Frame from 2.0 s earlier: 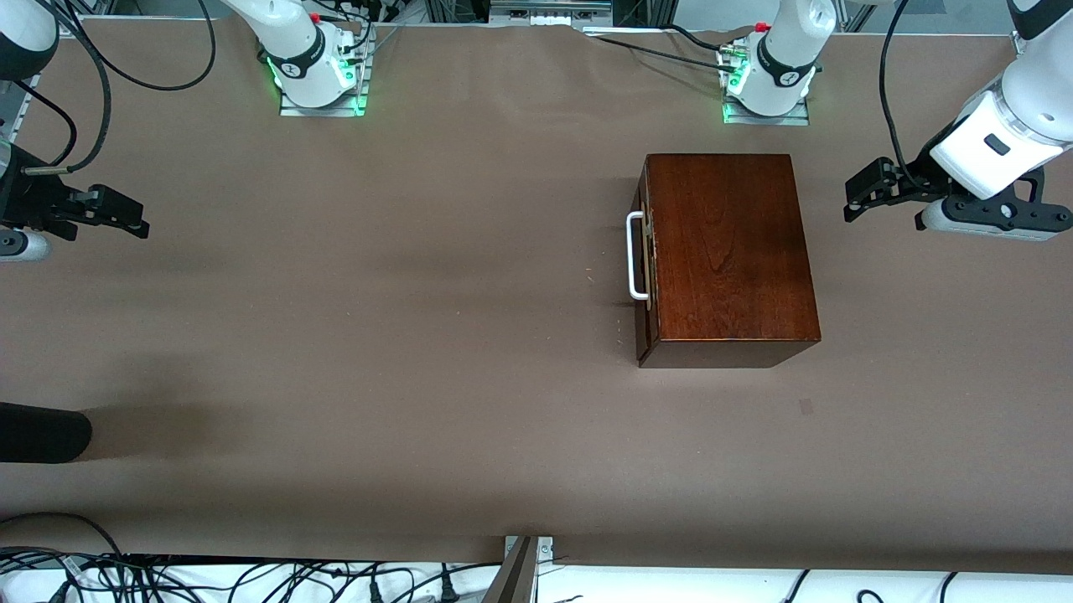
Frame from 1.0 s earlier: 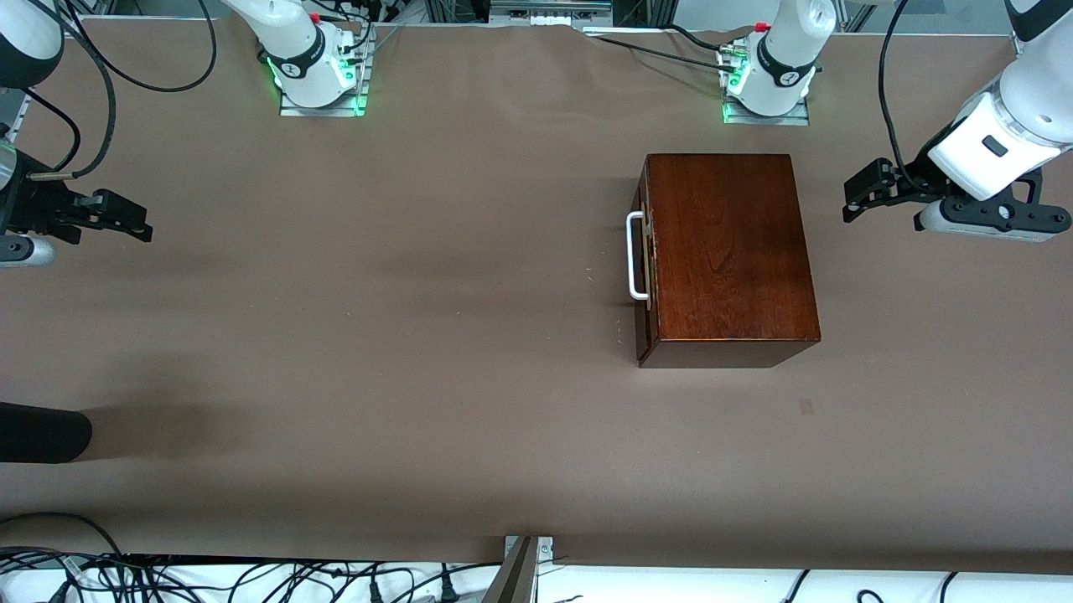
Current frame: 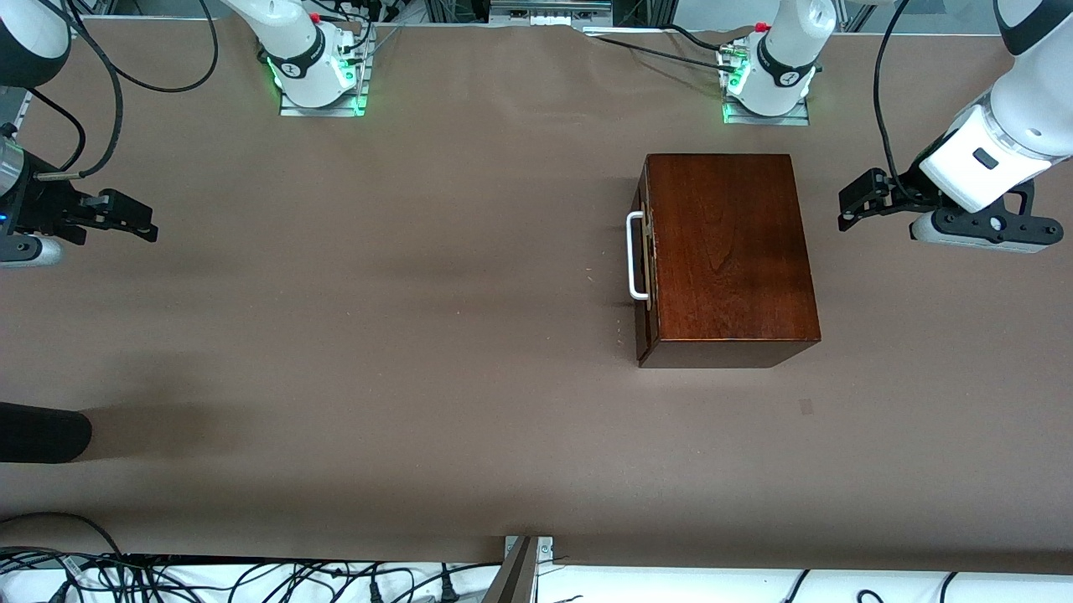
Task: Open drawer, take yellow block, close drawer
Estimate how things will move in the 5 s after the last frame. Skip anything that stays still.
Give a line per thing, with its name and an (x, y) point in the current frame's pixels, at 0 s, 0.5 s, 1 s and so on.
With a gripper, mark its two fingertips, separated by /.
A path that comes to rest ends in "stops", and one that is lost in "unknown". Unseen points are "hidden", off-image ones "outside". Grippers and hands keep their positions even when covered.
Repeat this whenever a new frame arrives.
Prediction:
robot's left gripper: (843, 224)/(909, 232) (842, 225)/(908, 233) (841, 226)/(907, 234) (830, 225)/(896, 234) (771, 228)/(838, 236) (671, 213)/(735, 215) (612, 230)/(665, 227) (568, 232)/(615, 228) (589, 260)/(632, 254) (594, 272)/(636, 267) (598, 273)/(639, 268)
robot's right gripper: (87, 238)/(152, 236) (87, 238)/(152, 236) (87, 238)/(152, 236) (89, 240)/(154, 238) (95, 246)/(159, 244) (99, 252)/(163, 250) (102, 255)/(165, 253) (103, 256)/(166, 254) (103, 256)/(166, 254) (105, 258)/(168, 256) (111, 261)/(173, 259)

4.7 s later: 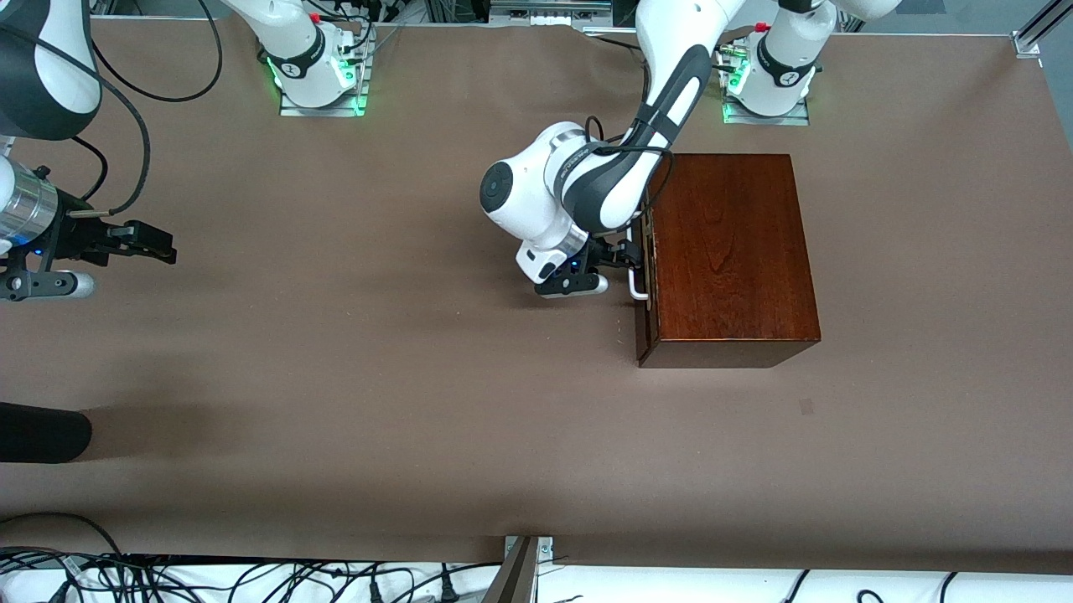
wooden drawer with white handle: (714, 258) (703, 258) (690, 258) (672, 258) (651, 258) (635, 258) stops
yellow block: hidden hidden (650, 263) (632, 263) (611, 263) (595, 263) stops
robot's left gripper: (598, 274)/(639, 269) (596, 272)/(637, 268) (563, 272)/(607, 270) (545, 271)/(589, 270) (529, 269)/(573, 270) (507, 266)/(551, 269) (507, 263)/(551, 265) (505, 248)/(549, 250) (502, 208)/(555, 209) (583, 194)/(646, 195) (720, 187)/(792, 188)
robot's right gripper: (109, 259)/(171, 258) (112, 261)/(173, 259) (112, 262)/(174, 260) (101, 264)/(165, 262) (93, 263)/(157, 265) (94, 260)/(157, 264) (89, 256)/(153, 260) (69, 243)/(136, 248) (72, 241)/(138, 245) (132, 240)/(197, 242) (239, 228)/(304, 219)

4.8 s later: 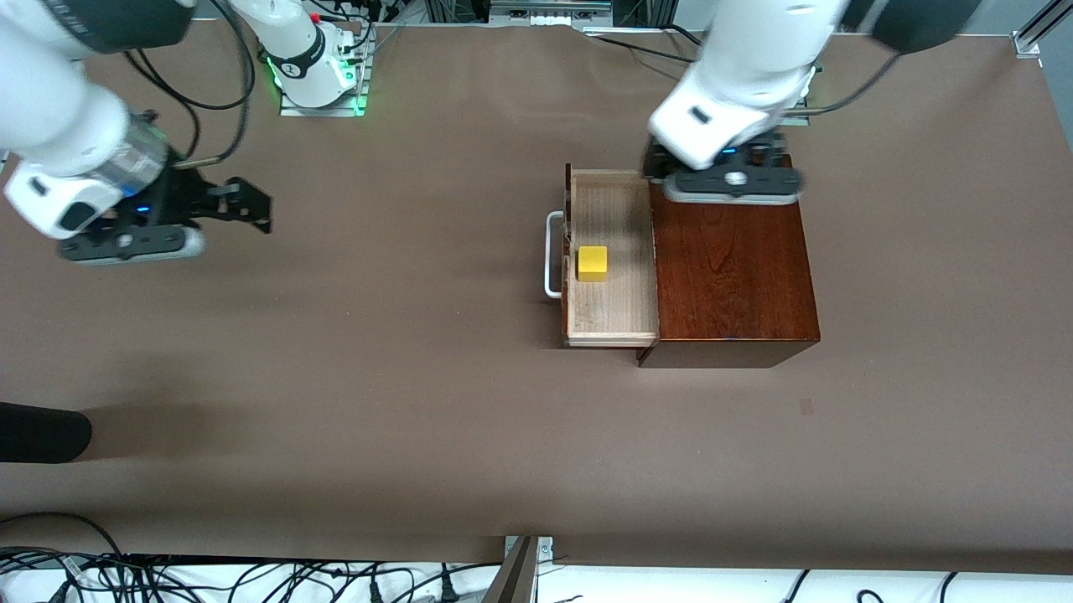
robot's left gripper: (664, 188)/(733, 189) (796, 200)/(870, 200) (878, 220)/(950, 212) (894, 226)/(965, 216) (897, 227)/(968, 217) (902, 228)/(973, 217) (910, 229)/(980, 217) (914, 229)/(984, 216) (923, 229)/(994, 215) stops
robot's right gripper: (199, 234)/(265, 228) (287, 228)/(351, 215) (399, 229)/(458, 207) (462, 245)/(516, 219) (533, 239)/(576, 206) (579, 226)/(614, 189) (585, 249)/(603, 205) (584, 266)/(595, 222) (589, 278)/(598, 234) (587, 283)/(595, 240) (588, 292)/(596, 250)

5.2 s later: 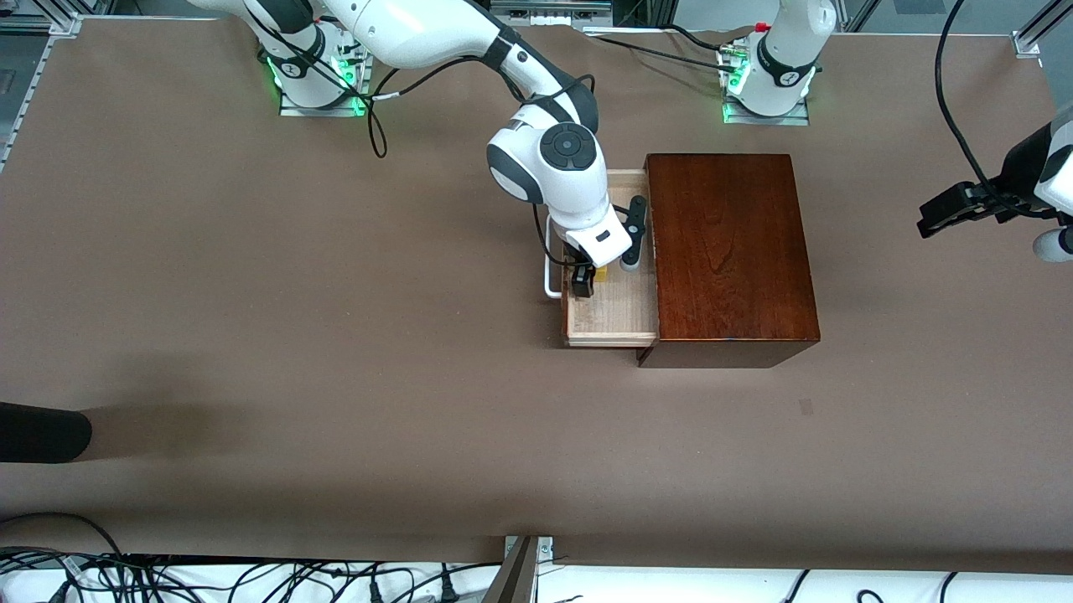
yellow block: (592, 263) (591, 262) (572, 259) (512, 266) (418, 281) (327, 291) (281, 289) (266, 283) (254, 285) (260, 287) (265, 288)
robot's left gripper: (923, 229)/(994, 215) (924, 229)/(994, 215) (927, 228)/(998, 214) (931, 225)/(1002, 213) (909, 234)/(974, 219) (904, 237)/(968, 220) (898, 236)/(964, 224) (849, 222)/(917, 220) (705, 206)/(770, 194) (580, 213)/(634, 188) (505, 238)/(543, 208)
robot's right gripper: (587, 293)/(595, 254) (589, 285)/(593, 261) (580, 267)/(586, 242) (504, 268)/(519, 240) (397, 312)/(422, 286) (304, 316)/(336, 298) (259, 291)/(290, 280) (250, 287)/(279, 280) (239, 288)/(267, 284) (248, 291)/(274, 288) (257, 291)/(282, 289)

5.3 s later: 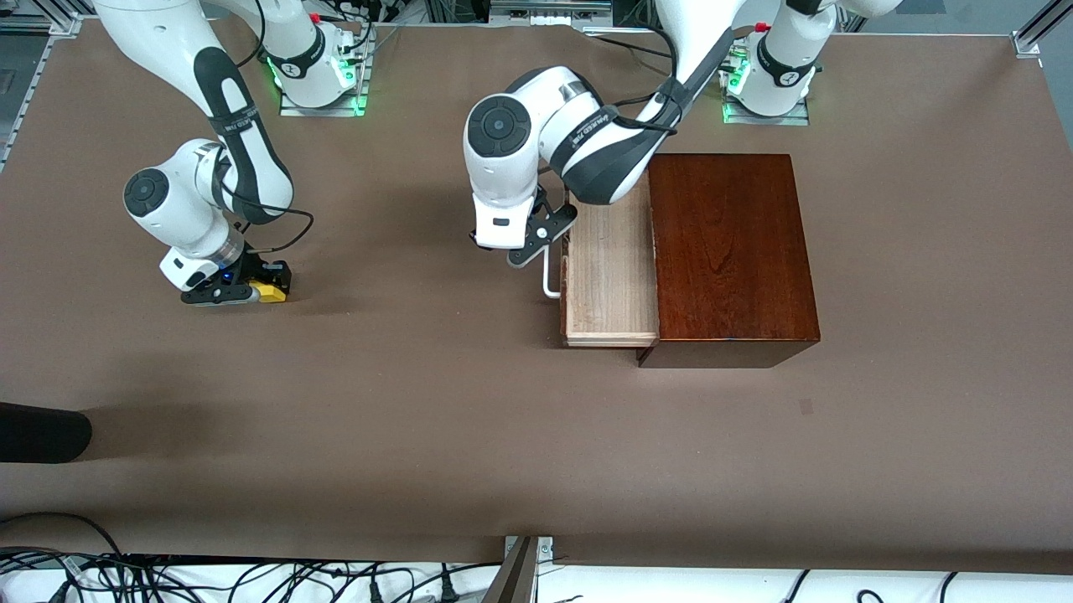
wooden drawer with white handle: (632, 258) (632, 258) (632, 258) (643, 258) (661, 258) (679, 258) (698, 258) (716, 258) stops
robot's left gripper: (497, 241)/(519, 224) (523, 254)/(523, 254) (535, 270)/(536, 270) (544, 275)/(545, 274) (572, 275)/(572, 274) (577, 278)/(577, 277) (616, 283)/(616, 283) (622, 284)/(622, 284) (626, 284)/(626, 284) (618, 280)/(637, 266) (647, 256)/(706, 234)
robot's right gripper: (260, 291)/(284, 290) (260, 291)/(284, 290) (255, 287)/(296, 283) (219, 285)/(262, 276) (185, 296)/(233, 283) (171, 296)/(222, 283) (179, 296)/(233, 285) (155, 273)/(213, 263) (104, 228)/(166, 220) (87, 211)/(152, 211) (77, 208)/(143, 210)

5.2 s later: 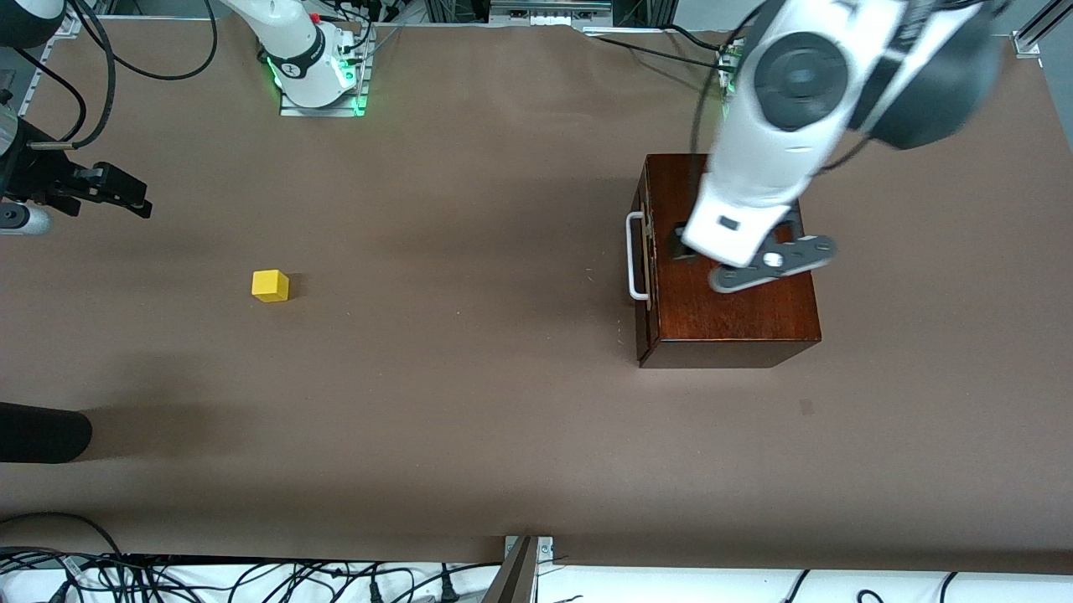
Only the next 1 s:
robot's left gripper: (687, 255)/(749, 236) (786, 239)/(856, 233) (846, 233)/(913, 236)

